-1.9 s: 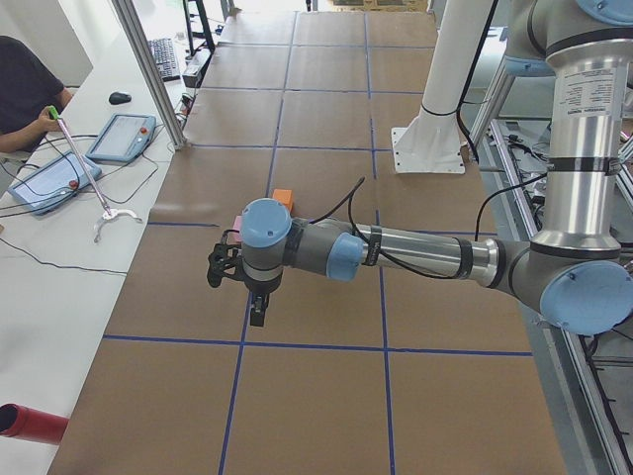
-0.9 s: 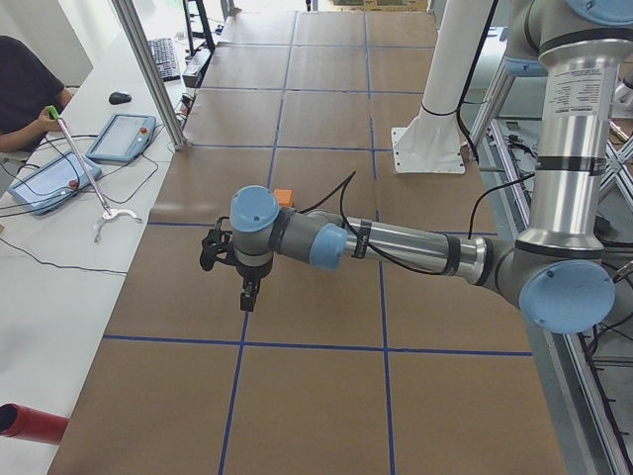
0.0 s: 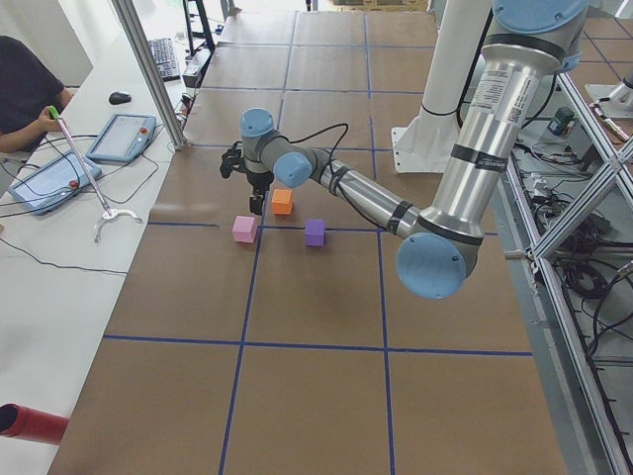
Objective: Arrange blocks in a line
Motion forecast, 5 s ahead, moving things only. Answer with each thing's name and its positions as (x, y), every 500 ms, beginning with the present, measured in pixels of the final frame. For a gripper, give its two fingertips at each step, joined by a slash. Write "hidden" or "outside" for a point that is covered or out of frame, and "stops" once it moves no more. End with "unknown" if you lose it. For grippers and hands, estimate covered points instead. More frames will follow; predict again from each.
orange block: (282, 202) (282, 202) (282, 202) (282, 202) (282, 202) (282, 202) (278, 202) (273, 202) (276, 215) (273, 220) (276, 226)
robot gripper: (255, 214)/(257, 206) (270, 202)/(271, 195) (271, 204)/(273, 196) (272, 207)/(274, 199) (275, 208)/(276, 200) (278, 208)/(280, 200) (275, 208)/(277, 200) (271, 209)/(273, 201) (273, 222)/(275, 214) (270, 227)/(272, 218) (272, 233)/(274, 224)

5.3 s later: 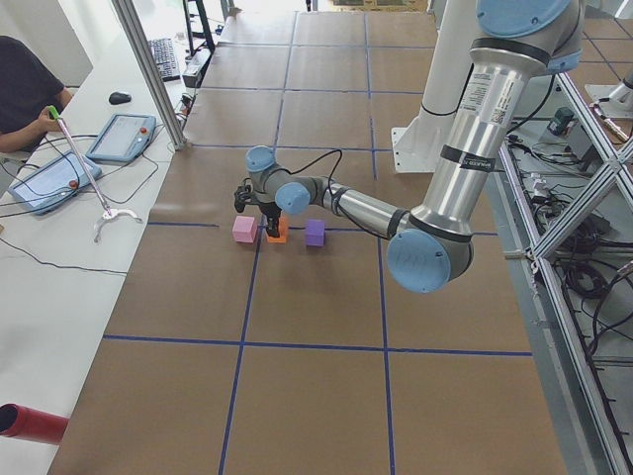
robot gripper: (273, 237)/(275, 228) (277, 237)/(278, 229) (277, 238)/(278, 229) (277, 239)/(279, 230) (276, 238)/(278, 228) (273, 235)/(275, 225) (268, 232)/(270, 222) (263, 228)/(265, 219) (253, 249)/(255, 240) (237, 300)/(239, 288) (231, 328)/(234, 316)

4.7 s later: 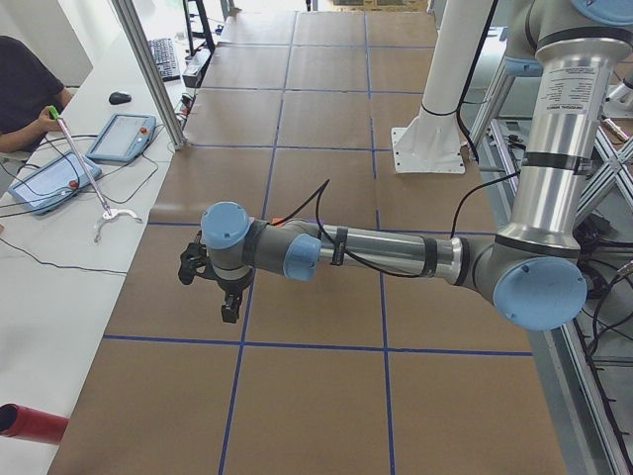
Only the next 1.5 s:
robot gripper: (229, 322)/(232, 310) (232, 333)/(236, 320) (235, 344)/(239, 330) (237, 351)/(241, 337)

